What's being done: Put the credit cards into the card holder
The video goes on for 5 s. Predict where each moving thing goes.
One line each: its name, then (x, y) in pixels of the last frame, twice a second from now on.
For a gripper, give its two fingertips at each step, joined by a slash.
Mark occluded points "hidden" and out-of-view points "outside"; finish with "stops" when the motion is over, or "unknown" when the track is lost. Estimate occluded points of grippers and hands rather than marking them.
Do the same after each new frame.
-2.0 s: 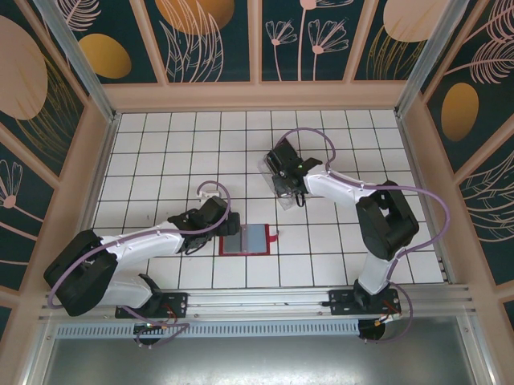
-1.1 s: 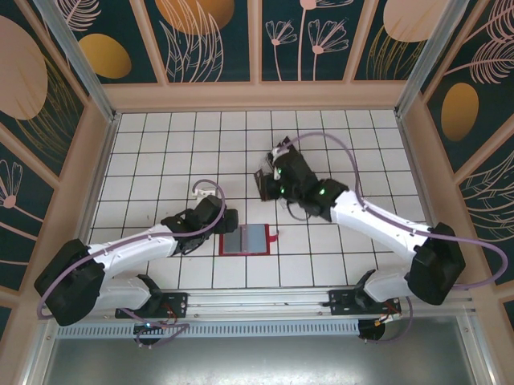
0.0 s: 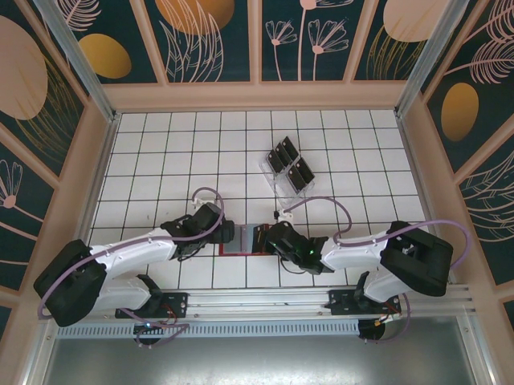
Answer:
black credit card: (259, 239) (259, 239) (259, 239) (256, 231) (251, 228) (249, 229) (248, 231) (247, 233) (247, 235) stops
robot's left gripper: (200, 226)/(227, 227) (202, 233)/(230, 235) (197, 237)/(224, 236) stops
robot's right gripper: (263, 235)/(263, 235) (263, 235)/(263, 235) (263, 235)/(263, 235) (261, 227)/(261, 227) (255, 225)/(255, 225) (254, 226)/(254, 226) (253, 228)/(253, 228) (252, 230)/(252, 230) (252, 232)/(252, 232) stops

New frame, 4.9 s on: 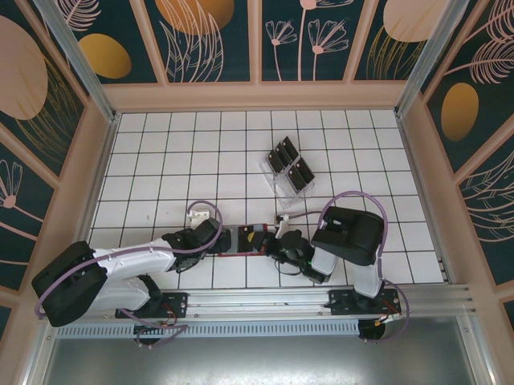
black credit card: (246, 239) (244, 239) (243, 240) (242, 240) (241, 240) (240, 241) (235, 241) (232, 242) (238, 242) stops
robot's left gripper: (196, 237)/(223, 235) (196, 237)/(223, 235) (196, 237)/(223, 235) (196, 237)/(223, 235) (188, 236)/(216, 232) (182, 239)/(210, 234) (181, 243)/(209, 239) stops
robot's right gripper: (250, 235)/(250, 235) (252, 236)/(252, 236) (248, 236)/(248, 236) (242, 236)/(243, 236) (235, 231)/(243, 234) (234, 232)/(245, 234) (231, 234)/(241, 235) (226, 236)/(237, 236) (240, 237)/(251, 237) (247, 237)/(255, 237) (250, 239)/(253, 239)

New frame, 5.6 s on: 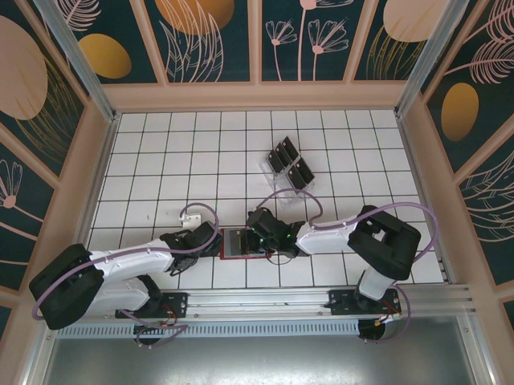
robot's left gripper: (184, 242)/(212, 239) (185, 241)/(213, 239) (185, 241)/(213, 239) (186, 240)/(214, 238) (187, 241)/(215, 238) (185, 244)/(213, 240) (184, 244)/(212, 240) (184, 244)/(212, 240) (193, 229)/(221, 224) (208, 220)/(233, 216) (206, 233)/(231, 230)
robot's right gripper: (243, 243)/(244, 243) (243, 239)/(246, 239) (246, 242)/(249, 242) (238, 241)/(241, 241) (235, 236)/(242, 236) (238, 239)/(245, 239) (237, 241)/(244, 241) (235, 242)/(241, 242) (255, 231)/(269, 233) (272, 236)/(287, 238) (271, 235)/(279, 236)

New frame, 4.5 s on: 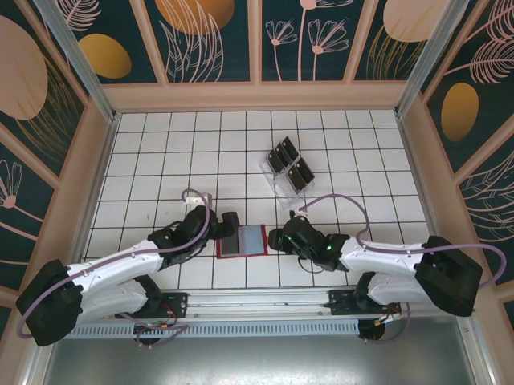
red card holder: (242, 241) (242, 241) (241, 241) (240, 241) (244, 239) (250, 239) stops
robot's left gripper: (208, 220)/(233, 216) (206, 233)/(231, 230) (213, 236)/(237, 233) (214, 235)/(238, 232) (228, 224)/(249, 220) (251, 227)/(272, 225) (250, 226)/(272, 224) (217, 220)/(242, 215) (203, 233)/(229, 228) (207, 239)/(234, 237) (213, 240)/(240, 242)
robot's right gripper: (272, 236)/(287, 238) (271, 235)/(279, 236) (274, 236)/(274, 236) (270, 235)/(270, 235) (268, 236)/(268, 236) (278, 227)/(284, 228) (282, 232)/(287, 233) (258, 226)/(259, 227) (255, 223)/(255, 223) (255, 228)/(255, 228) (256, 232)/(256, 232)

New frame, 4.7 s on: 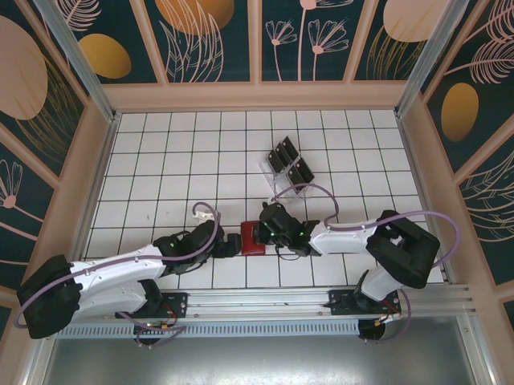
robot's left gripper: (210, 239)/(237, 239) (216, 240)/(242, 243) stops
robot's right gripper: (255, 231)/(255, 231) (255, 231)/(255, 231) (255, 231)/(255, 231) (255, 228)/(256, 228) (267, 223)/(275, 224) (271, 230)/(276, 230) (271, 229)/(275, 229) (273, 228)/(273, 228) (266, 228)/(266, 228) (259, 229)/(259, 229) (257, 231)/(257, 231)

